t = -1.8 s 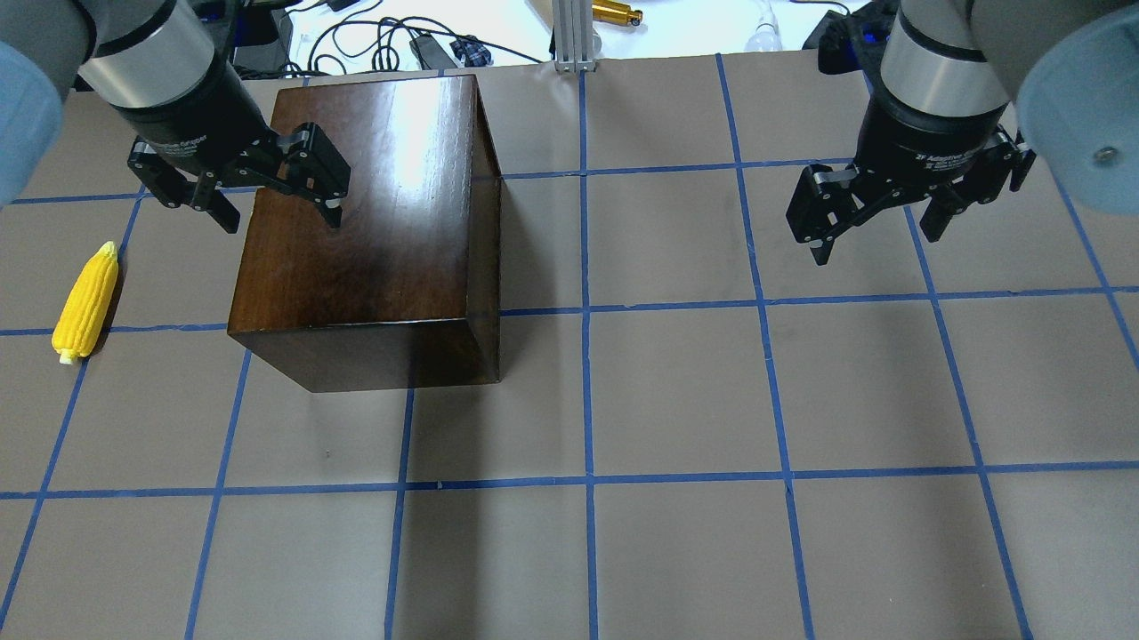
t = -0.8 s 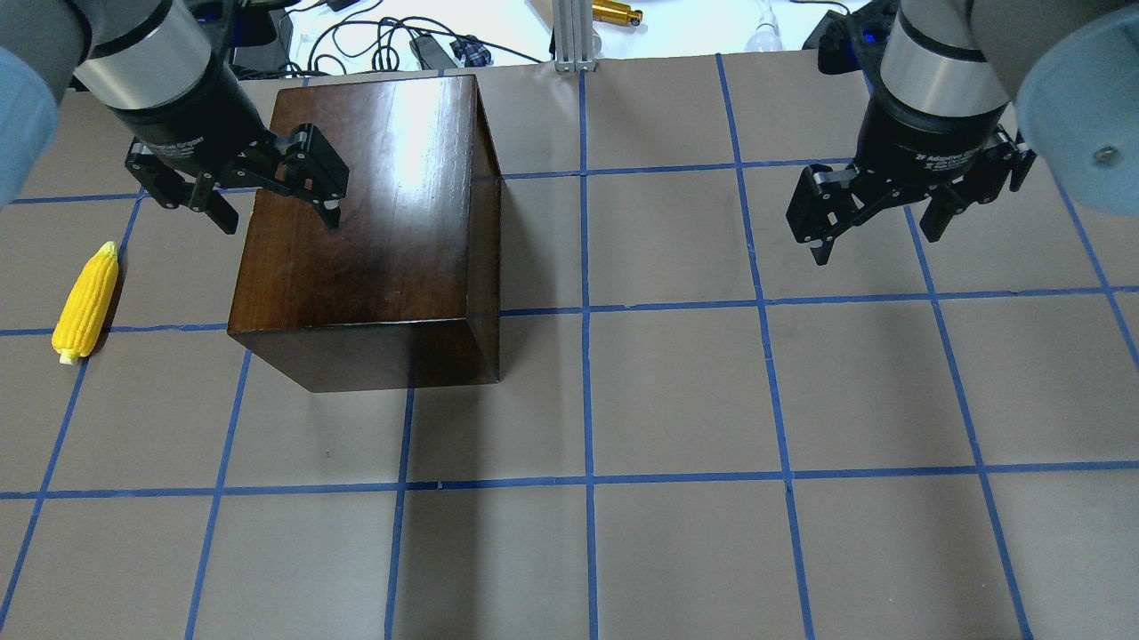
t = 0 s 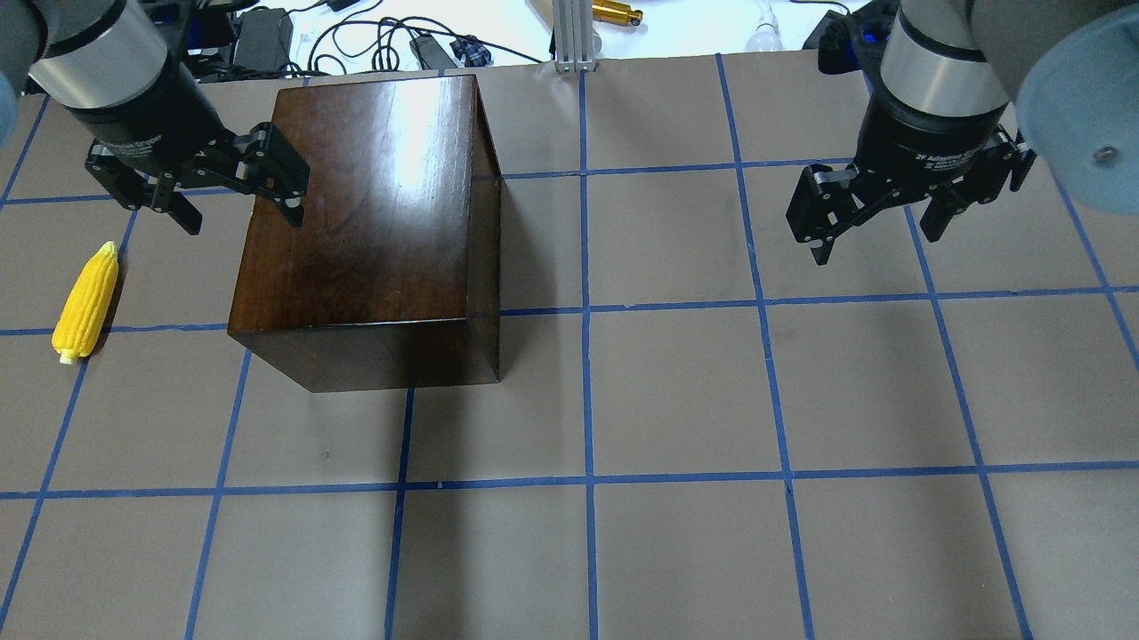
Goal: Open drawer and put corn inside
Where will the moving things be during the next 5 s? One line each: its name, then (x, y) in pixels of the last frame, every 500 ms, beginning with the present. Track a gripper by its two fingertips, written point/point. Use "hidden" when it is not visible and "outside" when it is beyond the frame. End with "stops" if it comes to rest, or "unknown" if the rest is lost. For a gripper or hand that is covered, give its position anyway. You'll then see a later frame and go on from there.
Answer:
robot's left gripper: (202, 226)/(295, 218) (96, 232)/(185, 217) (37, 226)/(119, 217) (65, 231)/(139, 222) (106, 240)/(172, 232) (147, 239)/(205, 228) (194, 227)/(242, 211) (214, 238)/(260, 222) (229, 245)/(274, 229) (229, 247)/(274, 231) (218, 247)/(263, 230)

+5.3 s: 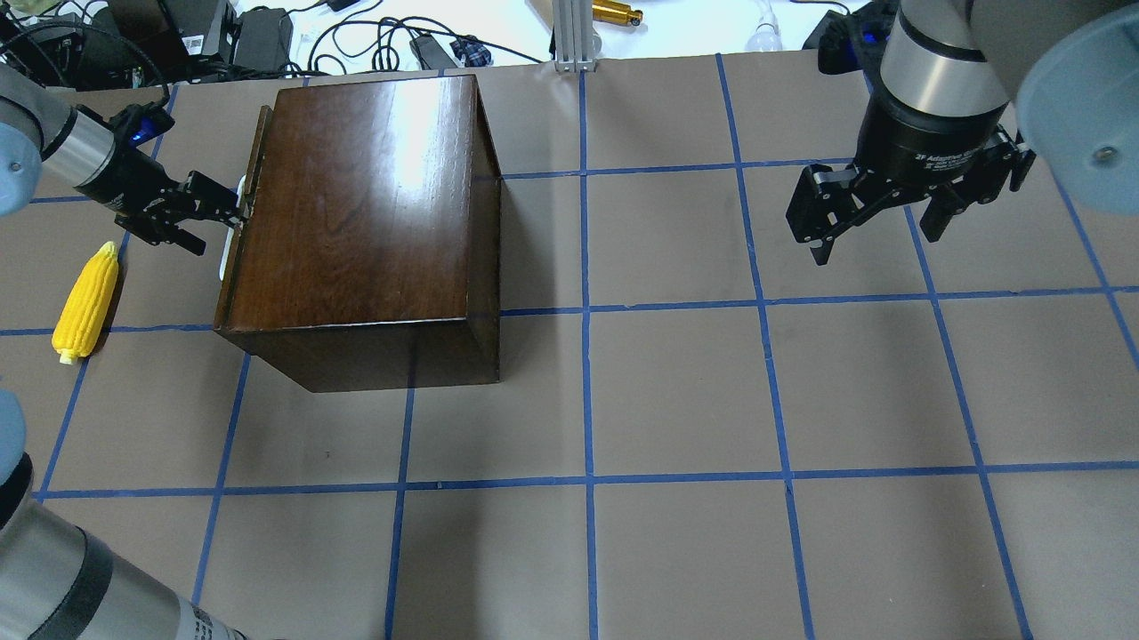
wooden drawer with pale interior: (320, 224) (293, 229) (274, 232) (259, 235) (243, 237) stops
robot's left gripper: (206, 249)/(251, 231) (178, 255)/(222, 235) (152, 261)/(196, 241) (132, 265)/(176, 245) (120, 269)/(163, 248) (115, 269)/(159, 246) (82, 243)/(129, 222) (38, 255)/(94, 250) (45, 281)/(99, 279) (62, 302)/(114, 300) (66, 308)/(118, 306)

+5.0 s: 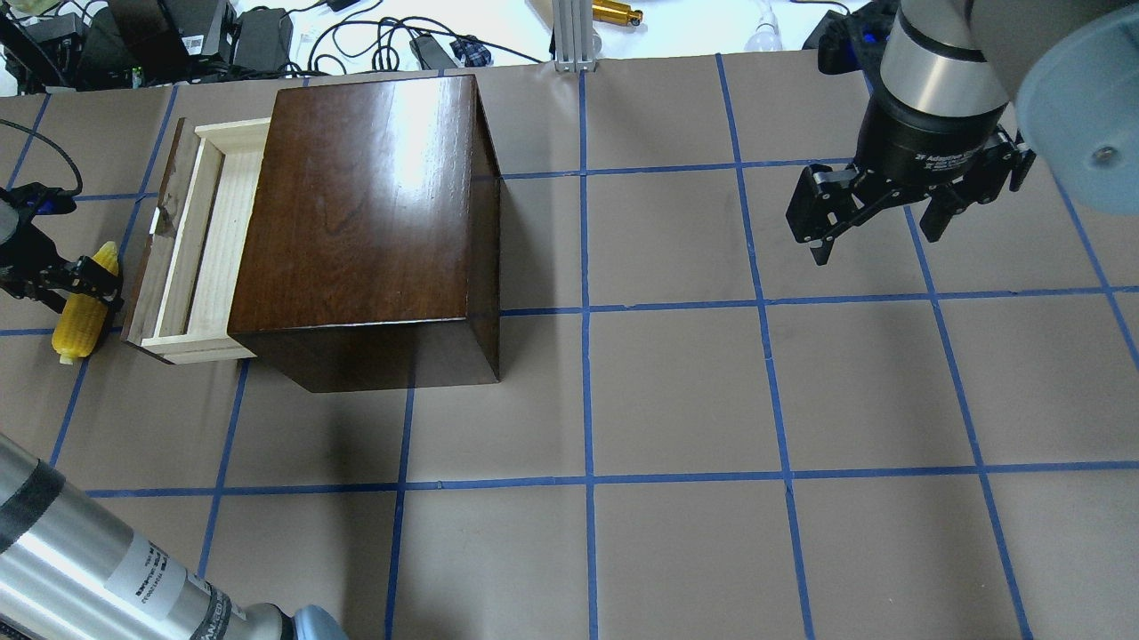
yellow corn cob: (85, 302) (85, 303) (84, 304) (84, 304) (81, 303) (76, 299) (70, 295) (66, 260) (62, 222) (142, 192) (171, 194)
robot's left gripper: (66, 308)/(118, 306) (68, 310)/(120, 308) (79, 312)/(120, 310) (87, 313)/(116, 312) (88, 313)/(114, 312) (101, 314)/(104, 313) (100, 313)/(103, 313) (83, 284)/(86, 284) (109, 226)/(113, 226) (187, 209)/(190, 209) (200, 217)/(210, 216)

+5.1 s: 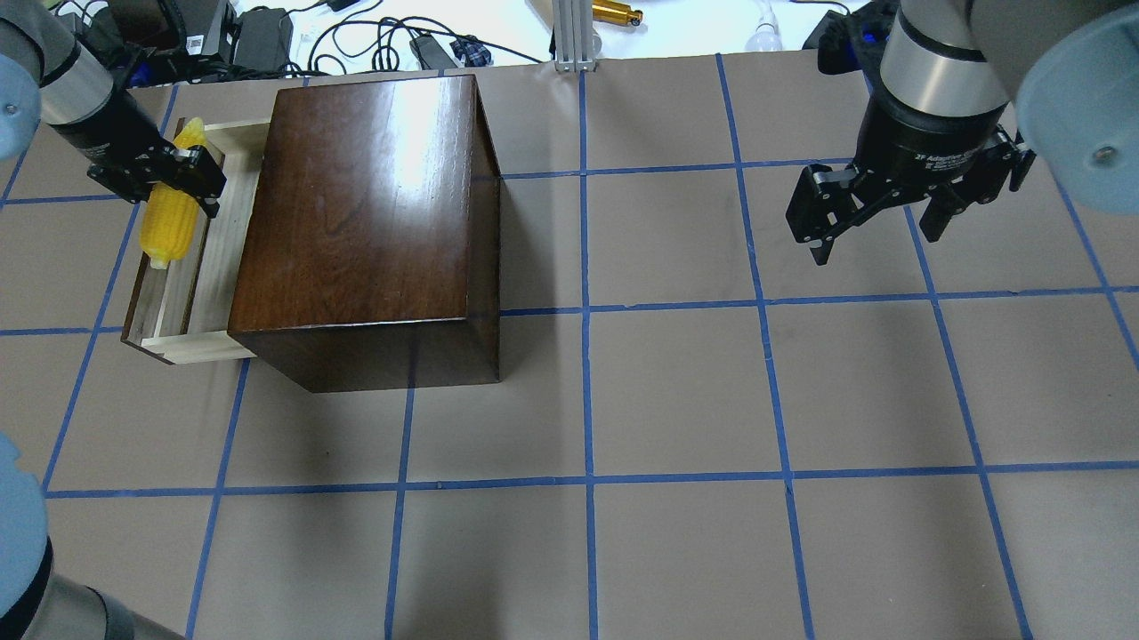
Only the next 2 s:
yellow corn cob: (174, 196) (213, 227) stops
robot's left gripper: (192, 216)/(216, 214) (151, 202)/(216, 198) (137, 188)/(214, 183) (220, 187)/(307, 178) (280, 199)/(371, 196)

